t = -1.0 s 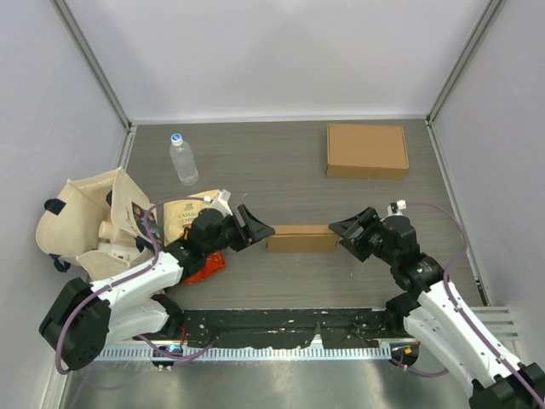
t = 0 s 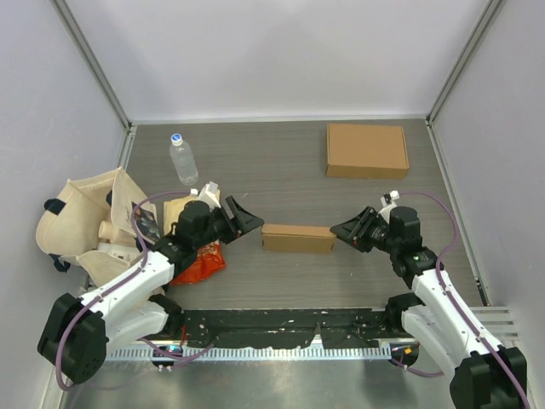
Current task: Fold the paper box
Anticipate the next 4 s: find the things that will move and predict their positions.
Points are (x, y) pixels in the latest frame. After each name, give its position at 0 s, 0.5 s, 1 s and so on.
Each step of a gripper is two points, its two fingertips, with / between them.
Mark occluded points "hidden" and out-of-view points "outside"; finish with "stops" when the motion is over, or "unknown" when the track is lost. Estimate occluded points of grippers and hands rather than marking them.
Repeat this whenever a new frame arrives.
small brown cardboard box: (298, 239) (298, 239) (298, 243) (299, 249) (296, 255) (293, 244) (289, 172) (288, 162) (287, 159)
robot's left gripper: (249, 228)/(262, 220) (257, 229)/(262, 225) (258, 234)/(262, 232) (260, 254)/(266, 252) (247, 266)/(267, 258) (260, 251)/(271, 247) (261, 176)/(268, 171) (259, 160)/(271, 155) (247, 147)/(269, 141)
robot's right gripper: (332, 230)/(337, 235) (332, 230)/(337, 235) (332, 230)/(337, 235) (333, 246)/(339, 251) (329, 261)/(341, 272) (320, 245)/(327, 249) (311, 168)/(318, 172) (306, 159)/(318, 164) (327, 154)/(350, 159)

